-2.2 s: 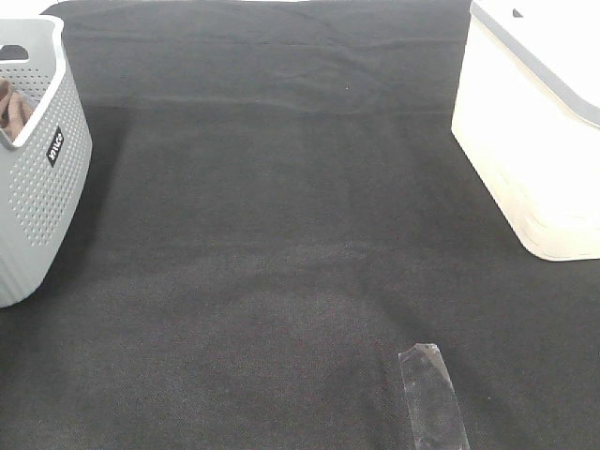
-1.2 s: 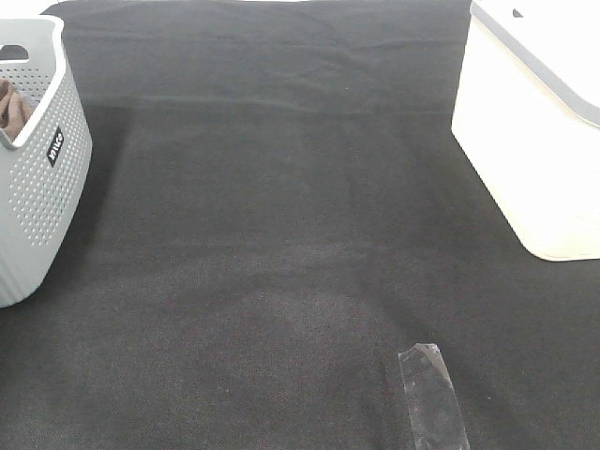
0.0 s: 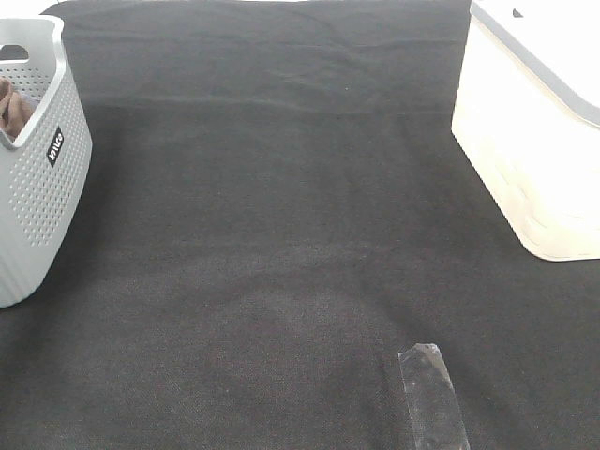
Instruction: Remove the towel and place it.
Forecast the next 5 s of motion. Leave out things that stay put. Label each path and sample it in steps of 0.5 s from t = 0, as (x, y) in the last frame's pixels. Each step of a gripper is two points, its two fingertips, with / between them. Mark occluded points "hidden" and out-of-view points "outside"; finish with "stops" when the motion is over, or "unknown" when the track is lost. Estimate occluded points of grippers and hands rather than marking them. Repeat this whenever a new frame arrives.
brown towel: (11, 111) (13, 99) (45, 58) (103, 77) (161, 96) (163, 94) (156, 98) (161, 98) (160, 93) (189, 70) (213, 97)
right gripper: outside outside outside outside (383, 120)/(409, 64) (309, 87)/(319, 55) (210, 159)/(246, 114) (215, 140)/(229, 123) (226, 118)/(231, 111) outside outside

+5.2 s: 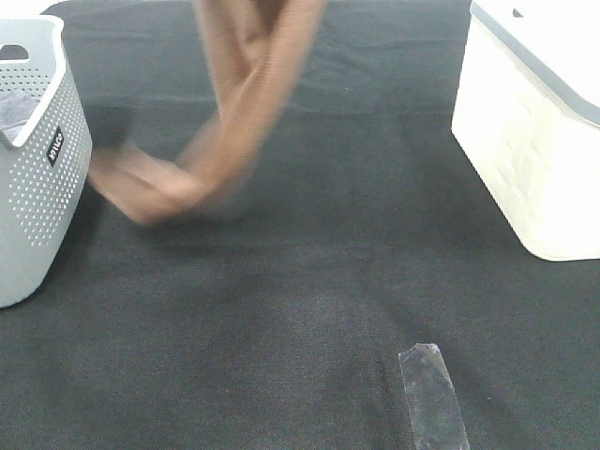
brown towel: (217, 120) (289, 98) (229, 97) (281, 91) (281, 80) (252, 78) (273, 69) (275, 68) (277, 76) (302, 77) (301, 78)

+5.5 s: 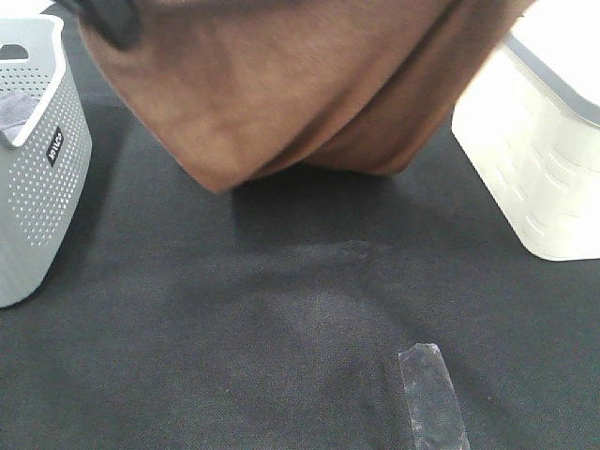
brown towel: (300, 80) (303, 131) (303, 215) (300, 299) (301, 328) (306, 327) stops
left gripper: (127, 45)/(133, 40) (81, 128)/(87, 122) (28, 264)/(33, 257) (8, 399)/(13, 394) outside outside outside outside outside outside outside
right gripper: outside (585, 92)/(591, 98) (585, 207)/(591, 213) (581, 356)/(587, 362) outside outside outside outside outside outside outside

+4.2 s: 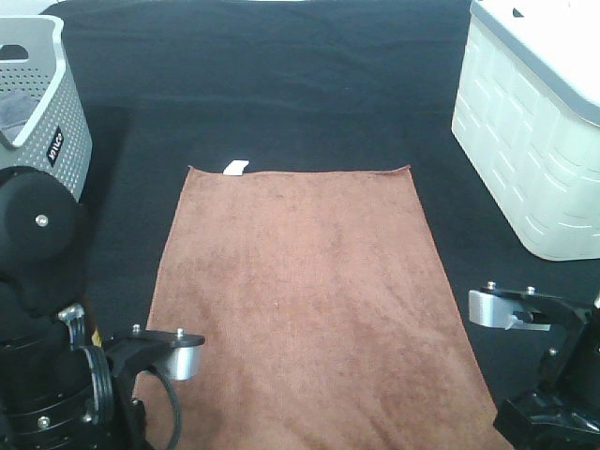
left gripper: outside outside outside (135, 259)/(222, 283) (111, 195)/(189, 203) (146, 179)/(215, 182) (158, 168)/(222, 166) (143, 165)/(209, 162) (142, 163)/(207, 159) (151, 185)/(212, 182) (159, 194)/(218, 190)
right gripper: outside outside outside (437, 237)/(514, 231) (432, 152)/(506, 154) (410, 144)/(472, 148) (396, 141)/(450, 144) (384, 159)/(438, 156) (377, 178)/(430, 176) (381, 184)/(431, 188) (379, 184)/(429, 188)

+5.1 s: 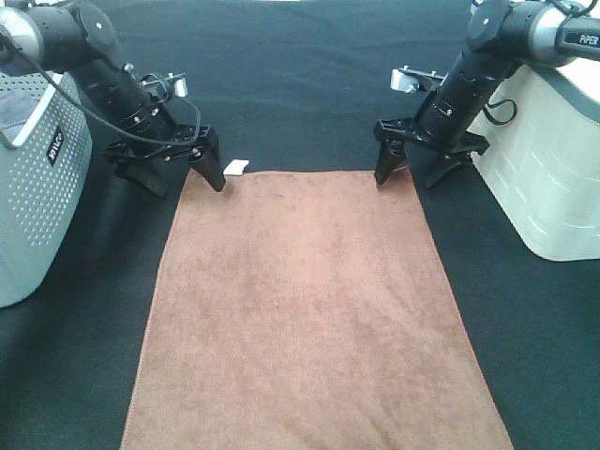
brown towel: (307, 326) (307, 326) (307, 326) (307, 326) (308, 323) (308, 307) (308, 292) (307, 280) (306, 289) (306, 295) (306, 299)
left gripper: (161, 195)/(220, 190) (184, 196)/(223, 193) (206, 197)/(225, 196) (218, 199)/(223, 199) (212, 188)/(217, 188) (214, 137)/(219, 136) (214, 98)/(219, 97) (212, 73)/(218, 72) (214, 95)/(220, 94) (216, 111)/(222, 110) (218, 120)/(224, 118)
right gripper: (379, 183)/(428, 187) (383, 184)/(415, 186) (386, 186)/(402, 185) (390, 187)/(394, 185) (389, 164)/(393, 163) (386, 121)/(390, 119) (385, 90)/(389, 88) (384, 66)/(390, 66) (380, 87)/(386, 87) (380, 104)/(385, 104) (384, 105)/(390, 106)

